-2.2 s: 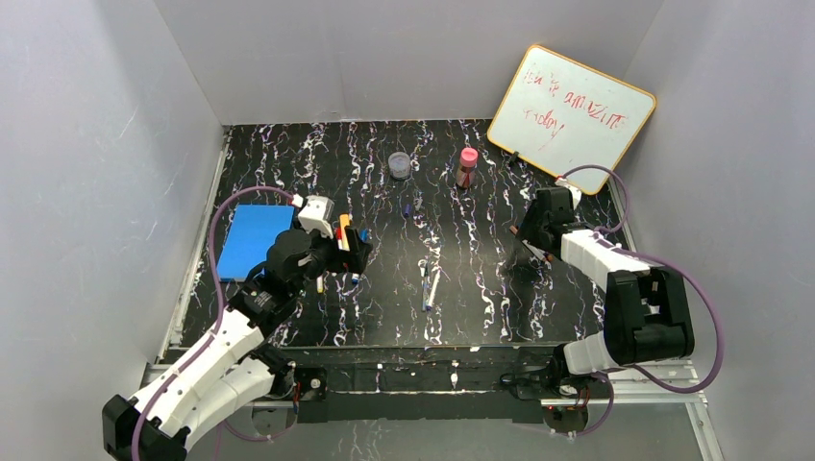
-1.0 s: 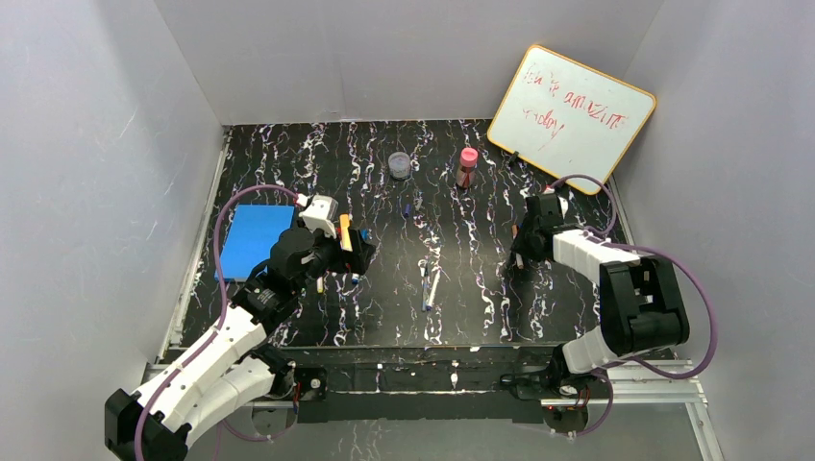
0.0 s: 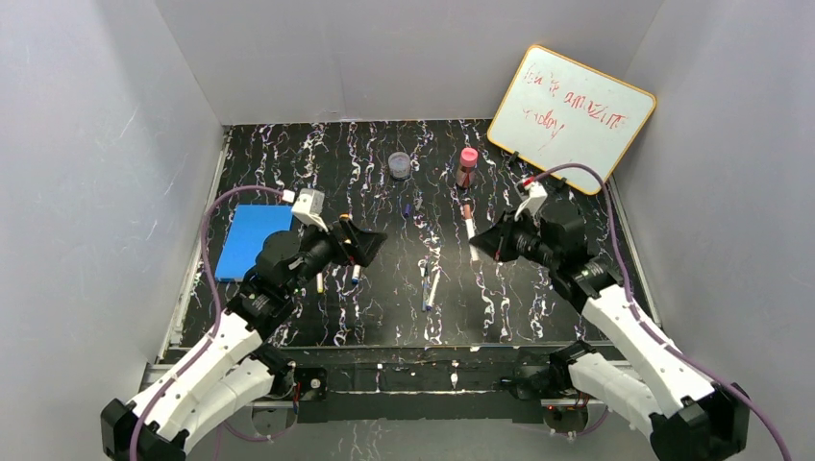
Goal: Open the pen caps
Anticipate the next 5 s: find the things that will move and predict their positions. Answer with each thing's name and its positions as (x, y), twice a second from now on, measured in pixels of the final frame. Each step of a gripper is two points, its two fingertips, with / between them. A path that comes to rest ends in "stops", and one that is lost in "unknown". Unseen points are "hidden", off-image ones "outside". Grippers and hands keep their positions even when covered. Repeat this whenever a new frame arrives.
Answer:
white marker with brown tip: (471, 236) (445, 256) (440, 253) (438, 252) (435, 253) (431, 253) (436, 257) (451, 268) (465, 275) (466, 282) (456, 288)
brown marker cap: (466, 211) (438, 232) (432, 230) hidden hidden hidden hidden hidden hidden hidden hidden
robot's left gripper: (356, 228)/(385, 234) (414, 232)/(432, 235) (425, 227)/(439, 229) (431, 228)/(438, 229) (438, 224)/(439, 224) (434, 218)/(434, 219) (434, 219)/(434, 220) (422, 183)/(423, 183) (382, 202)/(384, 202) (361, 252)/(363, 252) (363, 250)/(365, 250)
robot's right gripper: (474, 239)/(475, 238) (447, 260)/(448, 260) (442, 254)/(443, 254) (441, 254)/(441, 254) (438, 256)/(441, 254) (419, 249)/(423, 244) (421, 246)/(421, 244) (442, 265)/(442, 263) (462, 256)/(465, 256) (454, 277)/(457, 278) (448, 275)/(452, 276)

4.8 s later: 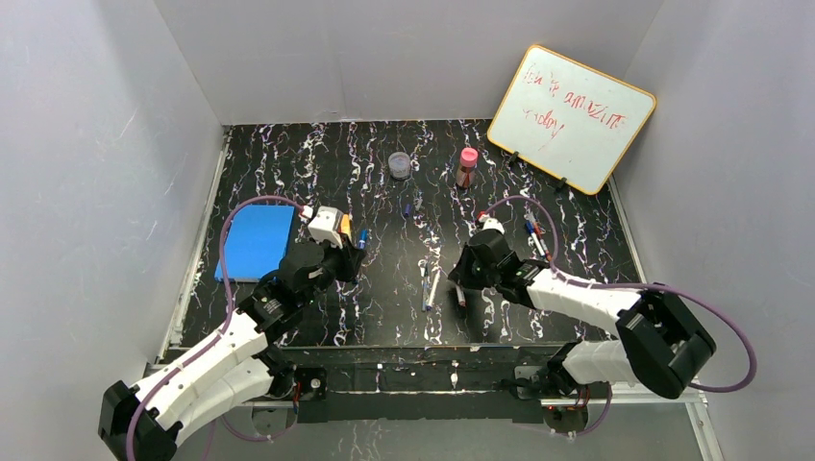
white marker with brown tip: (458, 288) (452, 288) (446, 289) stops
robot's left gripper: (362, 250)/(364, 250) (363, 249)/(365, 250) (363, 249)/(365, 250) (364, 251)/(366, 251) (399, 225)/(401, 225) (399, 209)/(401, 209) (393, 212)/(407, 213) (368, 202)/(393, 204) (345, 240)/(371, 246) stops
robot's right gripper: (452, 276)/(455, 276) (447, 276)/(450, 277) (442, 277)/(451, 279) (446, 278)/(454, 280) (456, 262)/(469, 262) (461, 262)/(479, 261) (462, 259)/(481, 257) (487, 229)/(506, 233) (527, 221)/(545, 230) (523, 226)/(540, 233) (525, 232)/(539, 238)

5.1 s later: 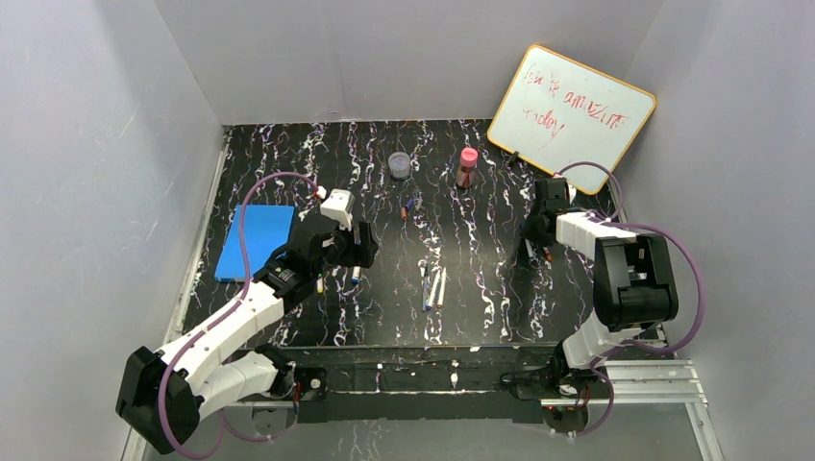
white marker with blue tip: (528, 243) (521, 241) (495, 247) (452, 259) (436, 260) (436, 257) (435, 257) (432, 256) (426, 255) (424, 252) (431, 260)
blue marker cap: hidden hidden hidden (430, 242) (428, 241) (429, 238) (429, 238) (426, 233) (419, 226) (416, 223) (421, 231)
robot's left gripper: (351, 240)/(376, 246) (351, 240)/(376, 246) (351, 240)/(375, 246) (389, 220)/(411, 223) (419, 227)/(434, 227) (424, 231)/(432, 231) (425, 234)/(433, 234) (427, 232)/(428, 232) (421, 224)/(422, 225) (420, 225)/(421, 226) (431, 235)/(431, 236)
robot's right gripper: (524, 235)/(531, 239) (520, 237)/(523, 238) (501, 232)/(501, 232) (443, 252)/(443, 252) (429, 252)/(429, 252) (430, 247)/(430, 247) (429, 247)/(429, 247) (420, 257)/(434, 250) (409, 253)/(414, 246) (407, 246)/(407, 245) (423, 259)/(423, 258)

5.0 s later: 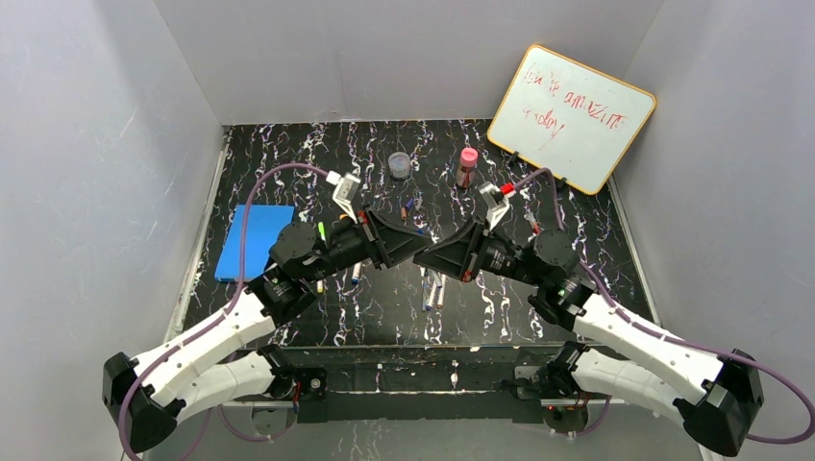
white marker with blue tip: (430, 260) (449, 276) (454, 267) (457, 283) (453, 285) stops
blue marker cap: (422, 232) (381, 183) (381, 215) (362, 248) (359, 252) (359, 252) hidden hidden hidden hidden (390, 214)
robot's left gripper: (426, 232)/(427, 233) (390, 182)/(391, 182) (384, 220)/(386, 220) (362, 256)/(365, 257) (362, 257)/(365, 257) (363, 258)/(365, 259) (376, 241)/(379, 241) (382, 221)/(384, 221) (389, 213)/(394, 214) (373, 210)/(397, 211) (338, 230)/(366, 233)
robot's right gripper: (417, 256)/(417, 255) (433, 266)/(434, 266) (447, 257)/(448, 257) (453, 277)/(454, 277) (450, 275)/(457, 276) (450, 277)/(458, 279) (459, 263)/(488, 268) (472, 265)/(501, 270) (476, 255)/(505, 259) (471, 245)/(501, 247) (522, 212)/(547, 226)

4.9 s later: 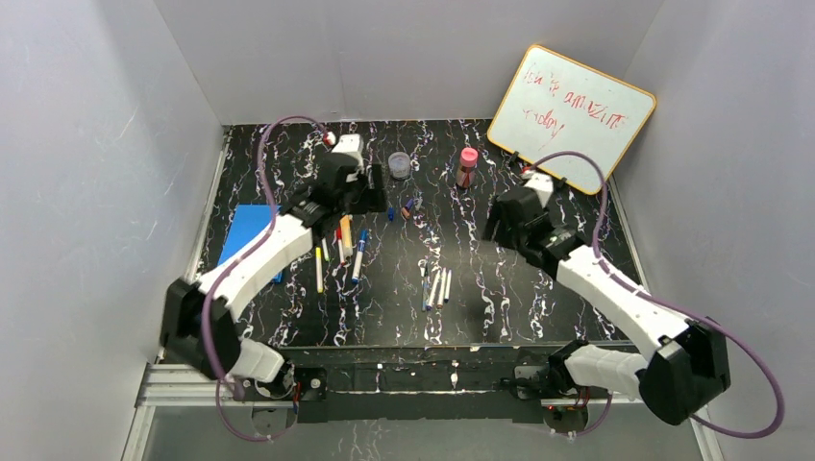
thin red pen: hidden (541, 243) (541, 243) (536, 242) (532, 241) (479, 235) (423, 267) stops
clear pen cap: hidden (530, 219) hidden hidden hidden (462, 204) (412, 236) (411, 231) (414, 230) (411, 223) (407, 217)
robot's left gripper: (356, 197)/(384, 198) (334, 241)/(362, 244) (339, 237)/(366, 242) (340, 237)/(366, 241) (340, 237)/(366, 241) (355, 231)/(380, 236) (403, 220)/(418, 223) (413, 225)/(419, 227) (420, 228)/(421, 229) (421, 218)/(422, 218) (420, 220)/(421, 221)
robot's right gripper: (488, 228)/(515, 235) (534, 217)/(557, 231) (527, 230)/(548, 240) (534, 233)/(541, 236) (533, 234)/(533, 234) (468, 225)/(468, 225) (419, 258)/(419, 258) (417, 250)/(417, 250) (418, 250)/(418, 250) (409, 255)/(416, 246) (405, 257)/(409, 246)

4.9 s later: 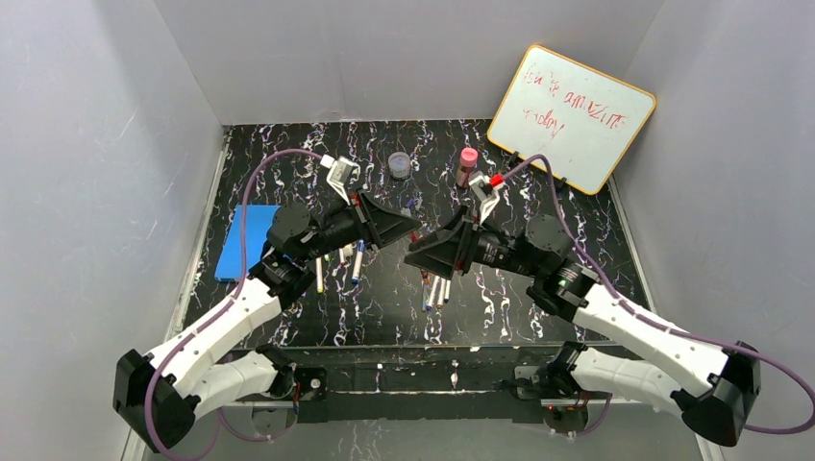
thin red pen: (420, 262) (419, 261) (432, 279) (445, 293) (450, 272) (440, 280) (424, 285) (411, 284) stops
clear pen cap: (407, 218) (406, 217) (394, 192) (383, 169) hidden hidden hidden hidden hidden hidden hidden
robot's left gripper: (419, 221)/(420, 222) (418, 222)/(419, 223) (418, 221)/(418, 222) (394, 167)/(395, 168) (358, 232)/(360, 233) (351, 251)/(353, 252) (351, 251)/(353, 251) (351, 251)/(353, 251) (351, 251)/(353, 251) (351, 251)/(353, 252) (367, 223)/(369, 223)
robot's right gripper: (407, 256)/(411, 245) (408, 251)/(415, 240) (402, 243)/(403, 242) (430, 277)/(431, 276) (445, 263)/(449, 263) (446, 265)/(449, 265) (413, 268)/(417, 269) (410, 270)/(414, 271) (408, 271)/(414, 272) (402, 269)/(419, 271) (423, 248)/(447, 246)

